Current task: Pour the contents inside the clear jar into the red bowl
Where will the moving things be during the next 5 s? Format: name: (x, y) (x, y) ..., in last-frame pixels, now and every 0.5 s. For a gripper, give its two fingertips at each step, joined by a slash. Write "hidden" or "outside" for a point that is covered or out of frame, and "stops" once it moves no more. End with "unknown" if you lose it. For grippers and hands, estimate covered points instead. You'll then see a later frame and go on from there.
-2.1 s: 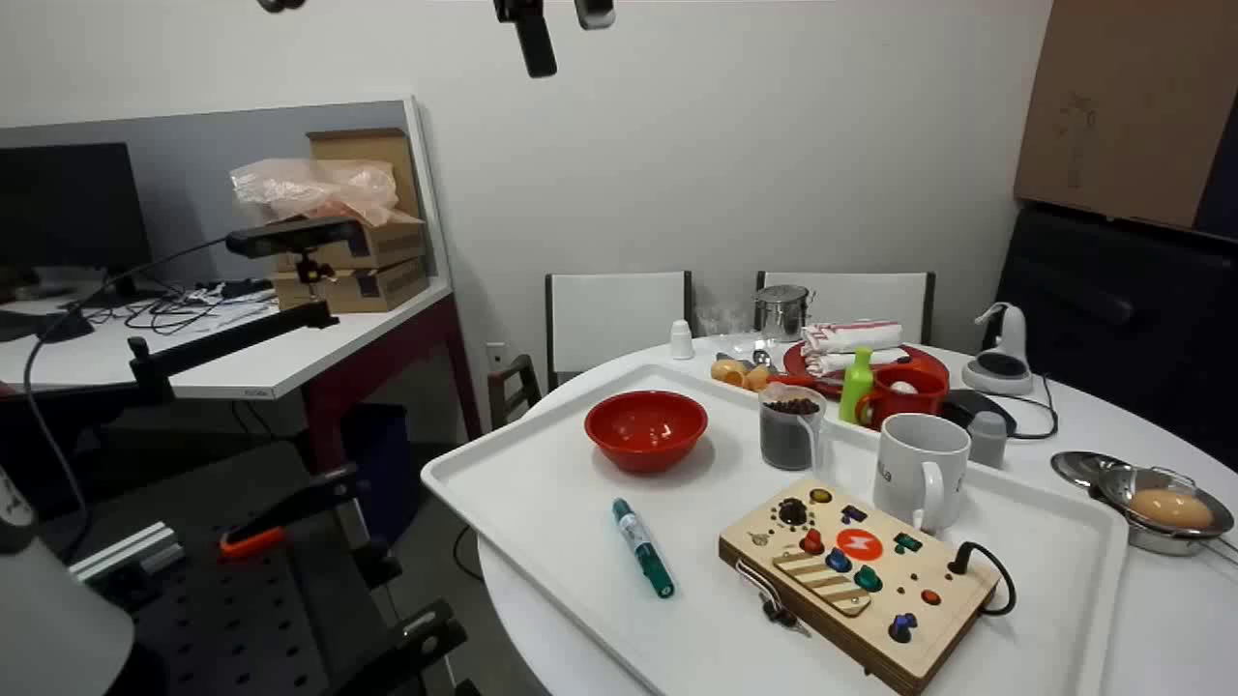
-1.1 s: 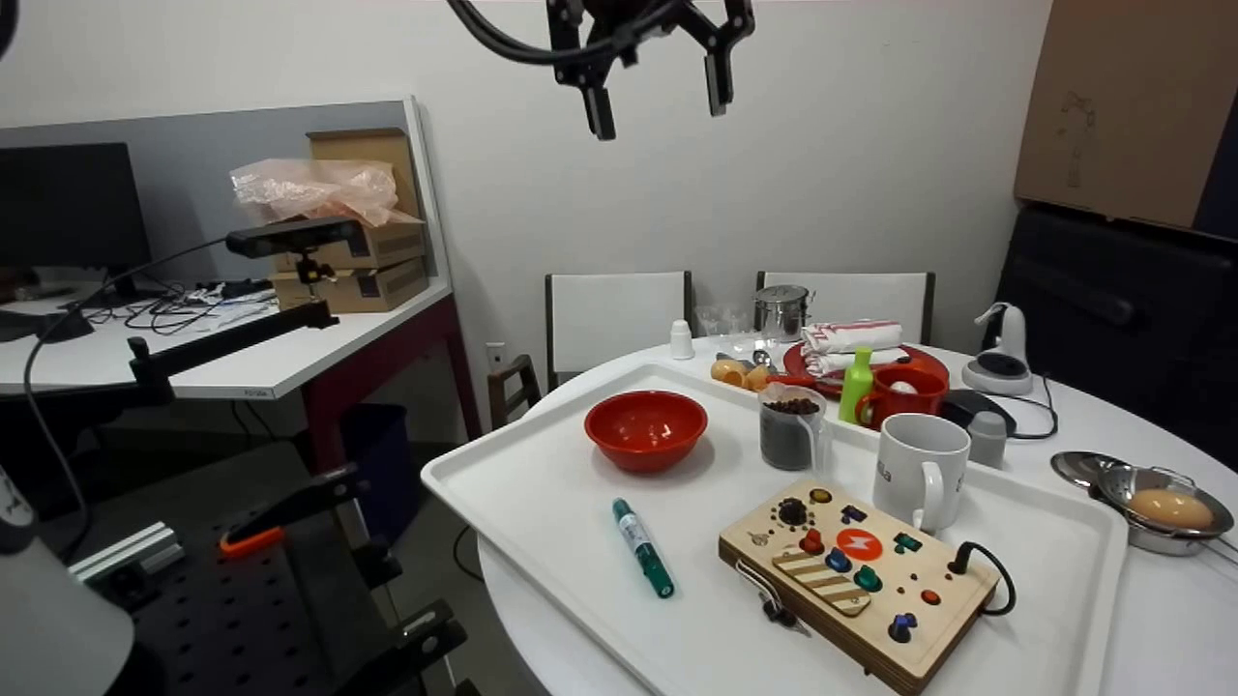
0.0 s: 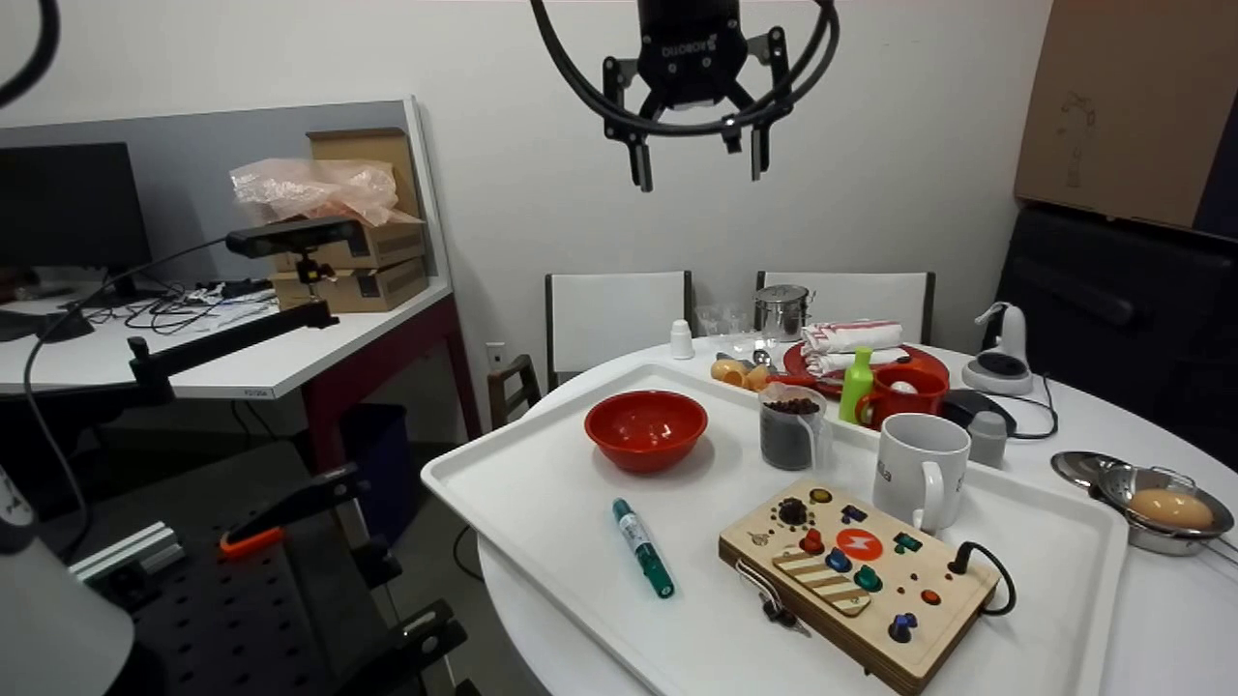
gripper: (757, 182)/(656, 195) (801, 252)/(706, 267) (771, 295)/(691, 308) (775, 298)/(695, 312) (780, 322)/(703, 337) (809, 363)/(734, 376) (834, 394)/(761, 407) (837, 408)/(766, 419) (842, 411)/(772, 422) (843, 423)/(774, 433) (846, 426)/(782, 435)

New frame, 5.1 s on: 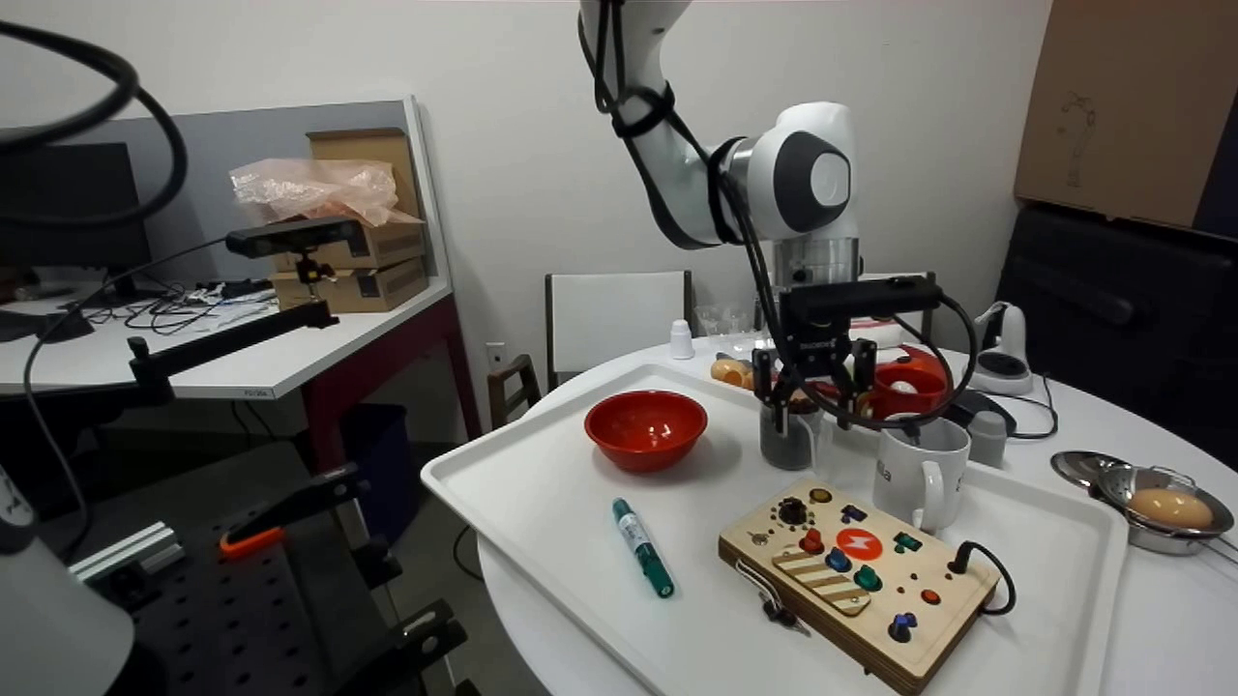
clear plastic measuring jar: (791, 427) (795, 427) (795, 427) (796, 384) (797, 334) (774, 327) (750, 331) (744, 334) (727, 338) (713, 341) (710, 340)
dark coffee beans: (789, 433) (791, 433) (791, 433) (793, 392) (795, 344) (770, 337) (748, 341) (742, 343) (724, 348) (709, 351) (706, 350)
gripper: (845, 428)/(784, 436) (829, 436)/(807, 439) (828, 436)/(808, 439) (830, 408)/(810, 411) (836, 332)/(818, 339) (815, 307)/(800, 316) (795, 305)/(781, 313) (794, 309)/(780, 316) (762, 316)/(750, 323) (753, 306)/(742, 314) (736, 304)/(727, 311)

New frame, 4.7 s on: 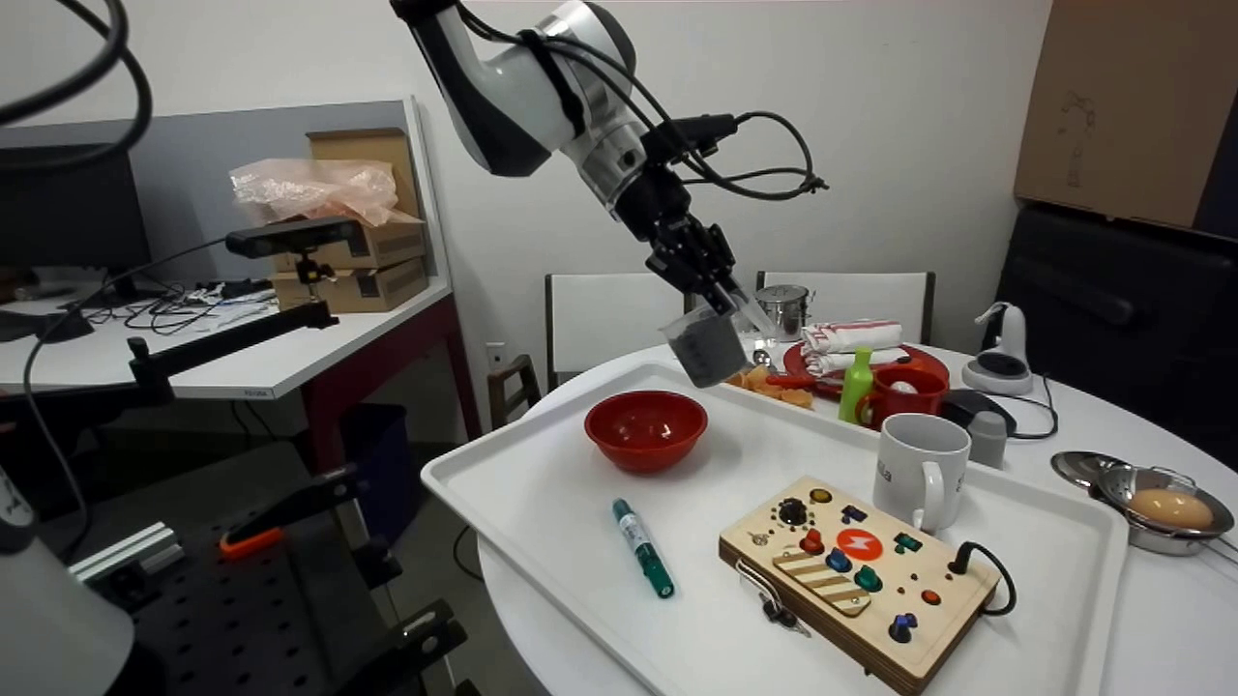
clear plastic measuring jar: (712, 340) (708, 340) (704, 331) (700, 317) (699, 311) (698, 317) (696, 318) (699, 315) (703, 312) (708, 305) (710, 299)
dark coffee beans: (708, 350) (704, 349) (702, 340) (697, 328) (696, 324) (696, 330) (693, 333) (696, 332) (701, 331) (706, 324) (710, 317)
gripper: (745, 305)/(735, 312) (735, 297)/(727, 304) (730, 283)/(722, 289) (720, 266)/(714, 271) (717, 262)/(710, 267) (713, 272)/(707, 278) (708, 272)/(701, 277) (710, 268)/(703, 273) (713, 267)/(707, 272) (715, 261)/(709, 266) (716, 254)/(711, 259)

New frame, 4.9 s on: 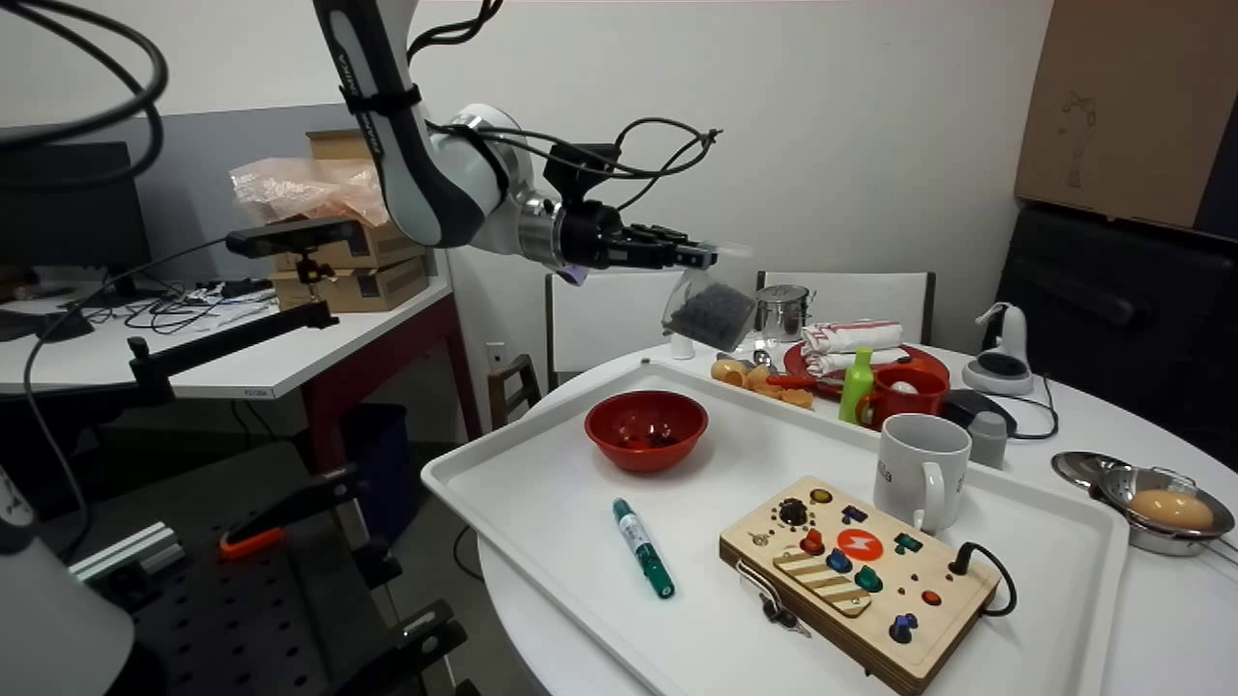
clear plastic measuring jar: (710, 300) (714, 296) (709, 292) (706, 290) (707, 290) (708, 290) (710, 287) (714, 279) (715, 273) (717, 268) (720, 259)
dark coffee beans: (710, 317) (712, 315) (707, 313) (704, 311) (706, 310) (707, 310) (710, 306) (715, 298) (718, 295) (719, 290) (720, 282)
gripper: (716, 254)/(711, 259) (717, 251)/(712, 256) (711, 242)/(706, 246) (701, 249)/(696, 253) (700, 253)/(695, 257) (703, 249)/(698, 253) (706, 242)/(700, 246) (707, 229)/(702, 233) (707, 222)/(702, 225) (707, 221)/(703, 225) (707, 209)/(703, 212)

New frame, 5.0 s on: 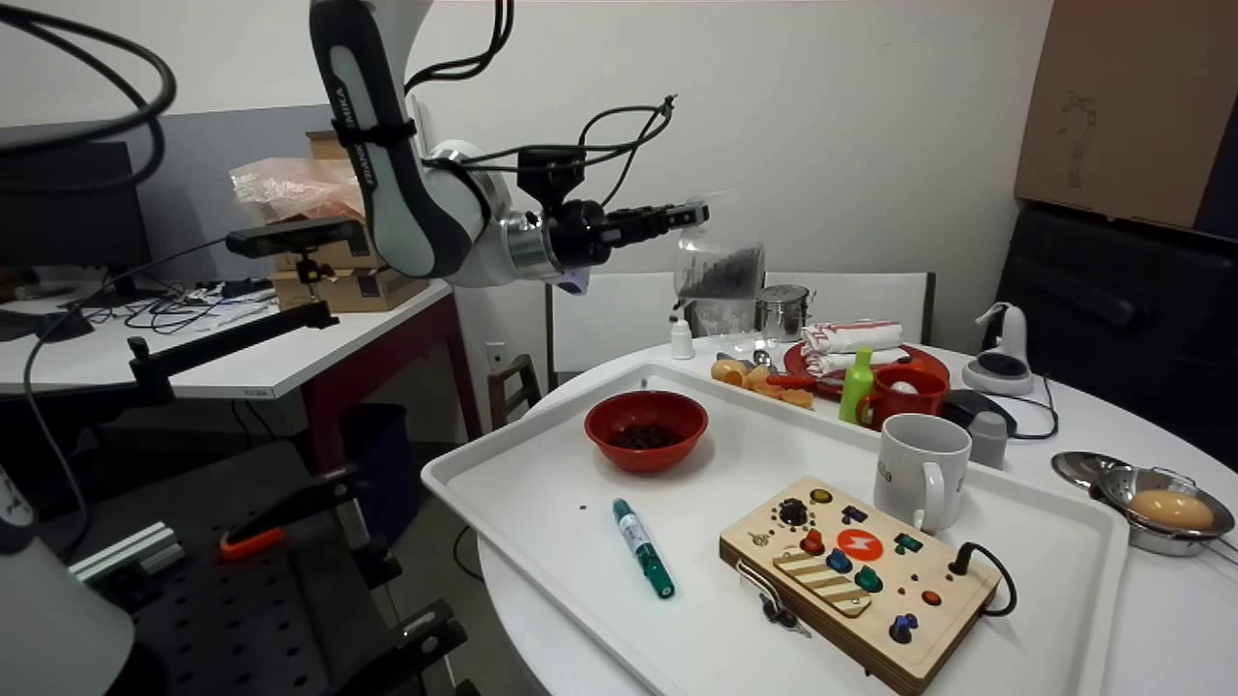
clear plastic measuring jar: (720, 259) (720, 249) (720, 246) (722, 241) (723, 232) (721, 228) (720, 222) stops
dark coffee beans: (720, 282) (714, 281) (681, 356) (648, 433) stops
gripper: (707, 209)/(703, 212) (705, 198)/(701, 202) (705, 195)/(701, 198) (705, 190)/(701, 195) (704, 180)/(699, 185) (699, 174)/(695, 179) (698, 171)/(694, 176) (694, 162)/(691, 167) stops

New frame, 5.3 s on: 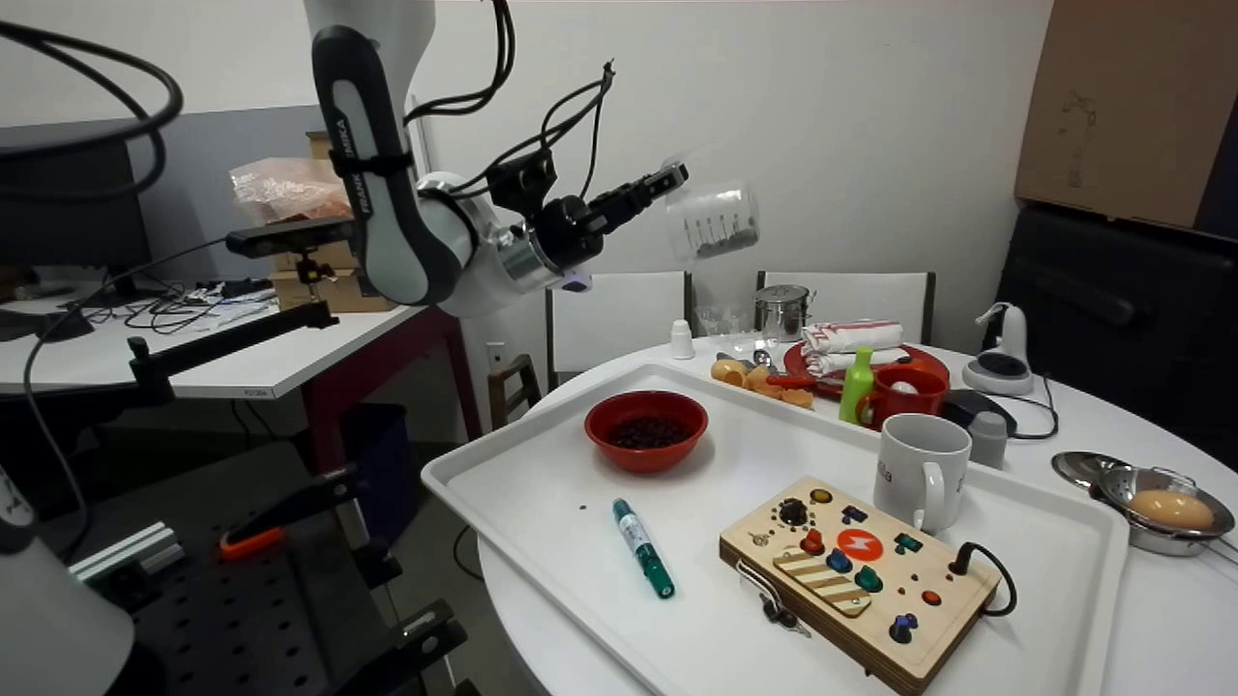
clear plastic measuring jar: (710, 218) (701, 228) (696, 224) (697, 216) (698, 207) (698, 195) (698, 183) (706, 171) (707, 168) (715, 212) (720, 244)
gripper: (685, 168)/(681, 173) (674, 179)/(671, 184) (669, 177)/(665, 183) (667, 171)/(664, 177) (665, 164)/(661, 170) (662, 152)/(659, 159) (660, 145)/(658, 151) (665, 133)/(664, 138) (665, 134)/(665, 139) (683, 169)/(682, 175) (711, 211)/(707, 218)

